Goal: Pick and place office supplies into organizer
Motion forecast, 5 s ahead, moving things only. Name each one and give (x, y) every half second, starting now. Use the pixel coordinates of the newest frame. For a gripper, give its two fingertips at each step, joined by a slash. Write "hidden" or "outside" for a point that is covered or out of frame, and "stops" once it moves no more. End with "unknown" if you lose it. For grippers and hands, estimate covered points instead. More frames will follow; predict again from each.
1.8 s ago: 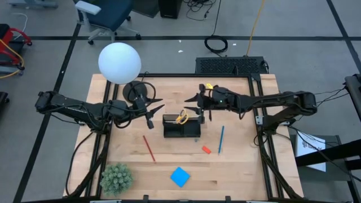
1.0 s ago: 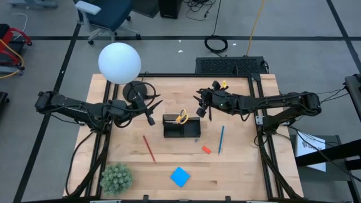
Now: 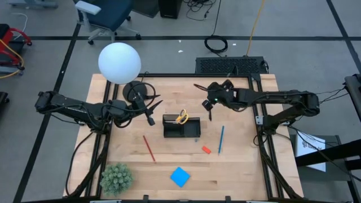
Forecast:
black pen: (210, 112) (210, 112) (210, 112) (210, 112) (210, 112) (210, 112) (209, 112) (209, 112) (208, 109) (208, 107) (200, 98)
robot's right gripper: (208, 92)/(211, 89) (207, 99)/(210, 96) (212, 107)/(215, 105) (206, 105)/(210, 103) (212, 110)/(216, 109) (208, 114)/(211, 112) (209, 115)/(211, 115) (210, 116)/(210, 115) (209, 113)/(209, 113) (208, 107)/(209, 107) (202, 101)/(202, 101)

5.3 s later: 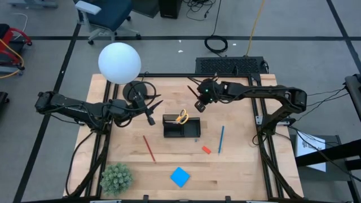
black pen: (195, 94) (187, 90) (179, 97) (183, 107) (187, 114) (187, 116) stops
robot's left gripper: (161, 95)/(163, 100) (161, 95)/(164, 100) (161, 96)/(164, 100) (164, 105)/(165, 110) (171, 111)/(171, 117) (176, 114)/(176, 119) (176, 112)/(176, 118) (181, 114)/(181, 120) (183, 114)/(183, 120) (183, 113)/(184, 118) (184, 110)/(184, 116)
robot's right gripper: (198, 97)/(198, 97) (189, 92)/(189, 92) (179, 97)/(179, 96) (180, 107)/(180, 106) (186, 112)/(186, 111) (185, 114)/(185, 113) (181, 115)/(182, 115) stops

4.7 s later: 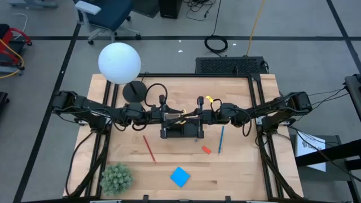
black pen: (184, 117) (184, 116) (184, 115) (183, 114) (183, 114) (182, 114) (177, 115) (176, 118) (176, 121) (177, 123) (181, 124)
robot's left gripper: (183, 112)/(184, 118) (185, 110)/(185, 116) (186, 110)/(187, 115) (186, 113)/(186, 113) (186, 114)/(186, 114) (184, 114)/(184, 115) (176, 114)/(176, 115) (172, 114)/(172, 114) (169, 117)/(169, 117) (171, 120)/(171, 121) (177, 125)/(177, 125)
robot's right gripper: (181, 117)/(181, 116) (181, 116)/(181, 115) (181, 116)/(181, 115) (181, 115)/(181, 115) (180, 117)/(180, 114) (180, 118)/(181, 110) (181, 117)/(182, 109) (182, 115)/(183, 108) (185, 115)/(185, 109) (186, 123)/(185, 119) (185, 126)/(184, 122)

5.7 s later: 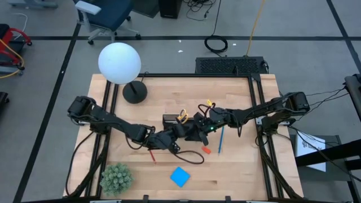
robot's left gripper: (188, 128)/(187, 128) (187, 128)/(187, 128) (186, 124)/(185, 125) (185, 119)/(185, 121) (178, 114)/(178, 116) (173, 110)/(173, 112) (172, 118)/(172, 121) (178, 123)/(178, 127) (180, 123)/(179, 129) (187, 124)/(185, 134) (189, 125)/(188, 130)
robot's right gripper: (184, 139)/(184, 135) (184, 137)/(184, 137) (184, 138)/(184, 138) (183, 136)/(183, 136) (183, 135)/(183, 135) (183, 135)/(183, 135) (182, 131)/(182, 130) stops

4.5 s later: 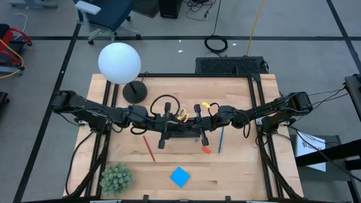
black pen: (183, 127) (184, 127) (184, 127) (182, 125) (179, 121) (175, 118) (171, 114) (168, 112) (171, 115) (172, 117) (172, 118)
robot's left gripper: (187, 124)/(185, 134) (189, 125)/(188, 130) (188, 127)/(188, 128) (187, 125)/(187, 125) (181, 121)/(181, 122) (178, 112)/(178, 113) (171, 107)/(171, 109) (170, 111)/(170, 112) (174, 111)/(174, 113) stops
robot's right gripper: (182, 128)/(182, 128) (182, 128)/(182, 128) (182, 129)/(181, 127) (182, 130)/(181, 122) (188, 132)/(186, 123) stops

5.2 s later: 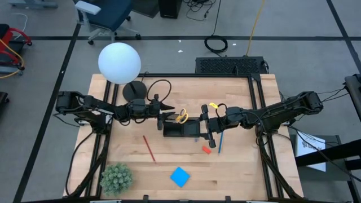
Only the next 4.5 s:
robot's left gripper: (175, 109)/(175, 113) (174, 111)/(174, 115) (170, 113)/(170, 118) stops
robot's right gripper: (189, 133)/(187, 125) (189, 133)/(187, 125) (189, 133)/(187, 125) (193, 125)/(194, 117) (198, 116)/(201, 110) (202, 112)/(206, 107) (208, 111)/(213, 107) (210, 123)/(216, 122) (200, 128)/(206, 128) (210, 130)/(217, 132)

